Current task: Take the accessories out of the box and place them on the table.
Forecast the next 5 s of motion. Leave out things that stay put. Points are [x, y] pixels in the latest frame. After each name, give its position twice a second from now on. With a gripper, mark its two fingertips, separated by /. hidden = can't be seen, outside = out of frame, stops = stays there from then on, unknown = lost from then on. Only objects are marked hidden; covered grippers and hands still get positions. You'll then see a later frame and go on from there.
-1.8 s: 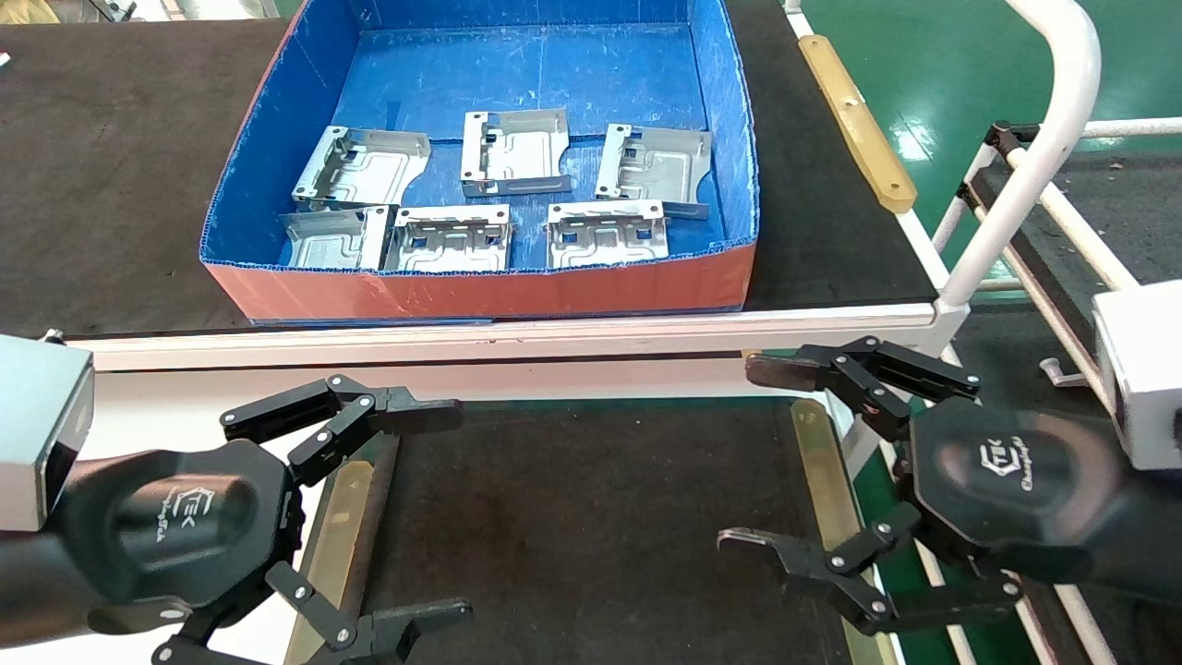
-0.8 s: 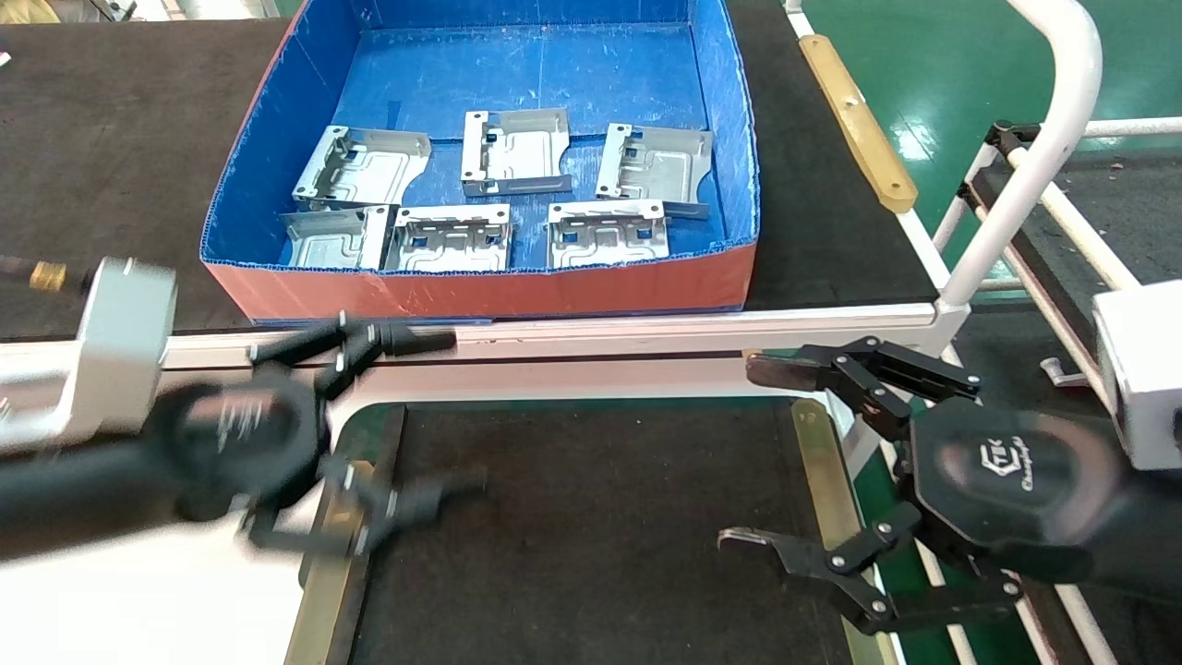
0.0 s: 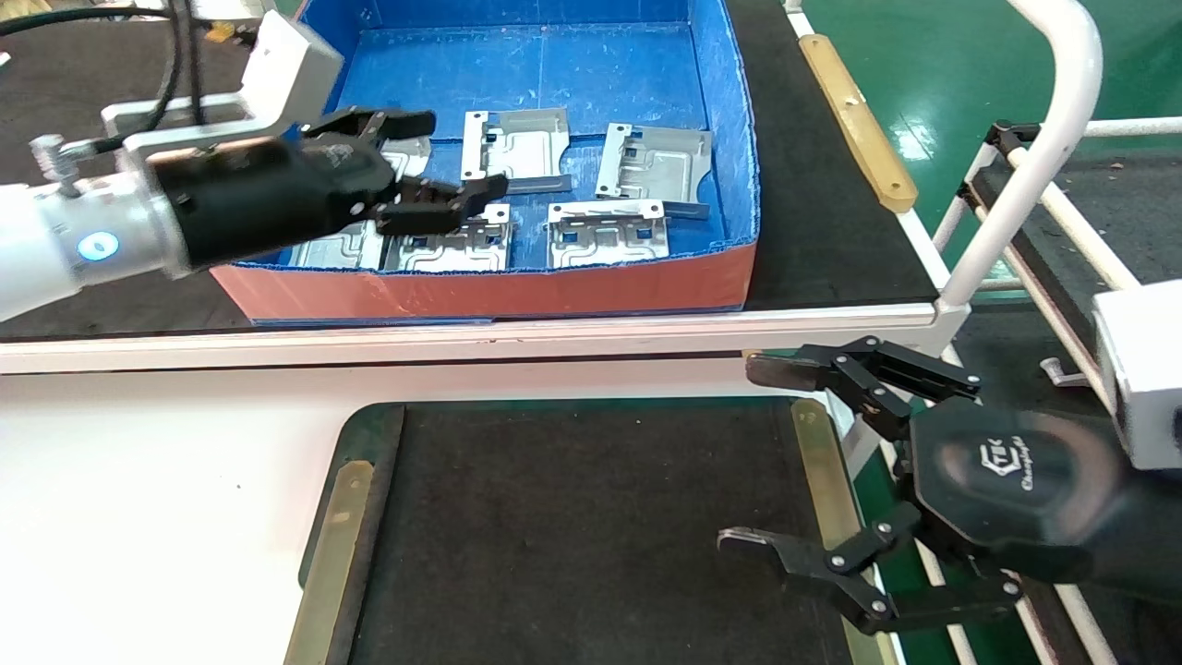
stamped metal plate: [515, 151] [515, 151] [515, 151] [515, 151] [515, 151] [515, 151] [515, 152] [513, 155] [520, 148] [563, 106] [606, 63]
robot's left gripper: [492, 183]/[435, 129] [496, 131]/[435, 87] [502, 130]/[441, 93] [499, 136]/[437, 102] [495, 147]/[434, 115] [494, 146]/[436, 115] [490, 140]/[449, 118] [479, 133]/[463, 124] [497, 113]/[488, 108] [545, 46]/[536, 40] [574, 15]/[565, 8]
robot's right gripper: [808, 511]/[811, 379] [808, 511]/[811, 379] [808, 511]/[811, 379] [808, 511]/[811, 379] [808, 511]/[811, 379] [805, 506]/[808, 381] [790, 482]/[793, 395] [780, 451]/[782, 418] [779, 438]/[779, 430] stops

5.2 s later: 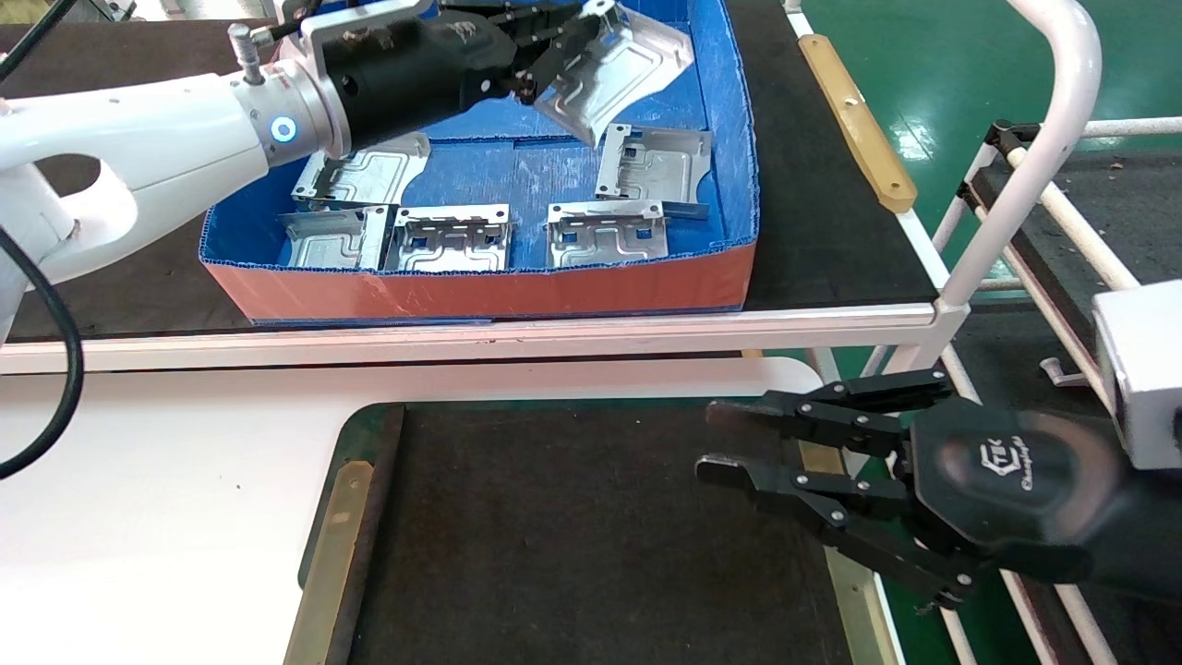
stamped metal plate: [613, 70] [645, 122] [652, 211] [628, 311] [631, 394] [650, 466] [670, 538] [667, 511] [709, 495] [729, 529] [745, 550]
robot's left gripper: [587, 28]/[579, 19] [632, 63]/[625, 52] [658, 144]/[653, 130] [646, 246]/[642, 232] [661, 299]/[659, 283] [679, 426]/[679, 409] [696, 479]/[696, 465] [688, 462]/[688, 451] [711, 449]/[710, 438] [736, 481]/[734, 469] [753, 505]/[752, 493]
robot's right gripper: [779, 446]/[780, 423] [786, 472]/[789, 402] [801, 501]/[804, 384] [808, 511]/[811, 379] stops

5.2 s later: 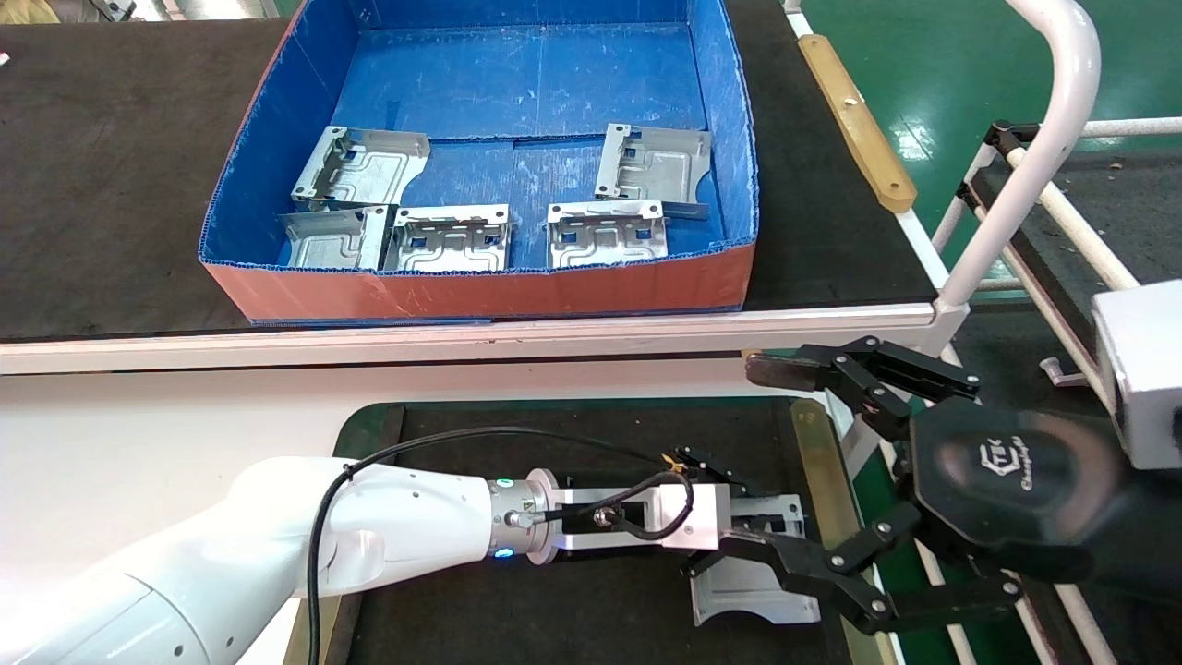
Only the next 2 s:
stamped metal plate: [752, 558] [733, 532] stops
robot's left gripper: [753, 503]/[752, 491] [739, 480]/[738, 469] [742, 475]/[741, 462] [742, 482]/[738, 455] [739, 487]/[721, 426]

